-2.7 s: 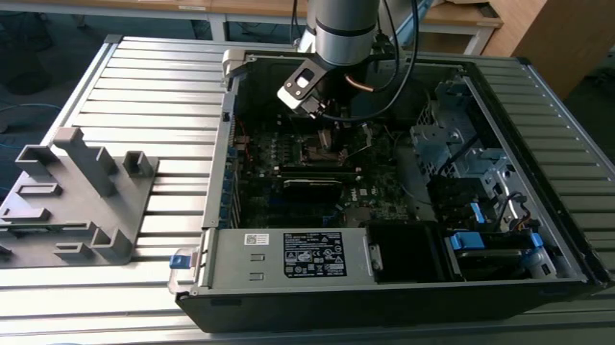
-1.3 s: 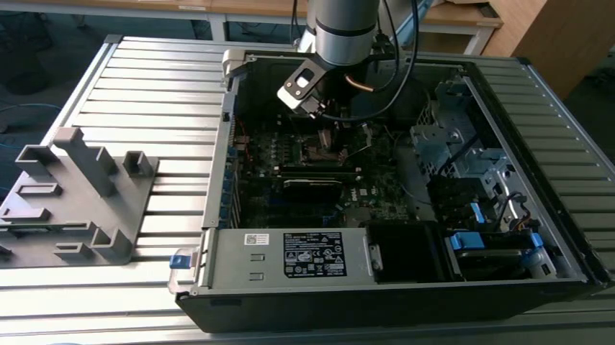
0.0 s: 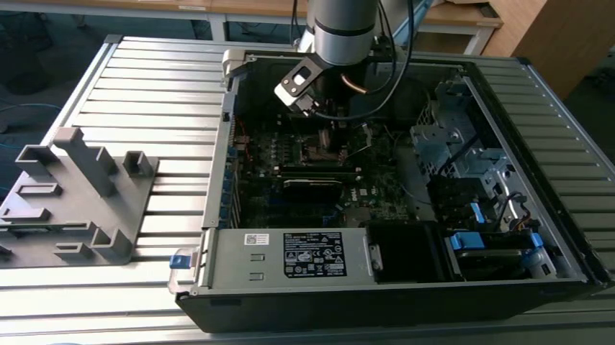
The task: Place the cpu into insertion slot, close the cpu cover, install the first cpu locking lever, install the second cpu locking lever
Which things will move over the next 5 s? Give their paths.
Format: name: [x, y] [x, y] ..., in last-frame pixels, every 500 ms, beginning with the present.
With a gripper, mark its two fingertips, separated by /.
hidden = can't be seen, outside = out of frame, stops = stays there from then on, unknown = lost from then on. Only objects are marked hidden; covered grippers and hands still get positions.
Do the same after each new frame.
square CPU chip: [332, 138] [330, 137] [328, 138] [327, 140] [326, 141] [325, 142] [324, 144] stops
gripper: [334, 152]/[332, 133] [333, 150]/[331, 132] [331, 149]/[329, 131] [329, 152]/[327, 134] [327, 153]/[325, 135] [324, 154]/[322, 137] [323, 156]/[321, 139] stops

